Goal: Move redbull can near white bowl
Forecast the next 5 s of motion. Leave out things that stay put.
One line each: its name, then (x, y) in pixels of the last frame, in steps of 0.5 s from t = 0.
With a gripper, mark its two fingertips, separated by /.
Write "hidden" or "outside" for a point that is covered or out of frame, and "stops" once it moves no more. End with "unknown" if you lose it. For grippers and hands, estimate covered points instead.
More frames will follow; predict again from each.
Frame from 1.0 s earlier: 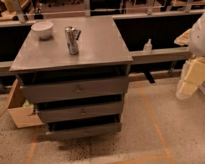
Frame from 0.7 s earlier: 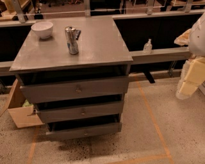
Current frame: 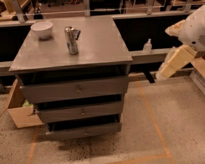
silver and blue redbull can: (72, 40) (72, 40) (72, 40) (72, 40) (72, 40) (72, 40) (72, 40) (72, 40) (72, 40) (73, 38) (71, 32)
robot gripper: (159, 78)/(166, 31) (128, 56)/(145, 21) (99, 39)/(122, 12) (81, 33)/(109, 9) (74, 39)/(103, 15) (69, 47)/(96, 22) (66, 46)/(93, 25) (65, 45)/(90, 27) (62, 44)/(84, 28) (65, 38)/(77, 28) (62, 30)/(72, 23)

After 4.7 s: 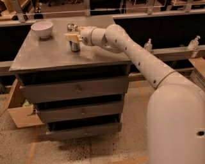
silver and blue redbull can: (74, 37) (69, 30) (65, 22) (59, 17) (54, 20) (53, 23) (56, 25) (55, 26) (55, 27) stops
robot gripper: (65, 36)/(75, 28) (61, 28)/(71, 21) (56, 20)/(66, 13) (50, 15)/(60, 9) (45, 17)/(56, 12) (45, 20)/(55, 15) (47, 22)/(58, 17) (47, 23)/(57, 18) (43, 24)/(60, 18) (39, 26)/(64, 17) (39, 27)/(69, 16)

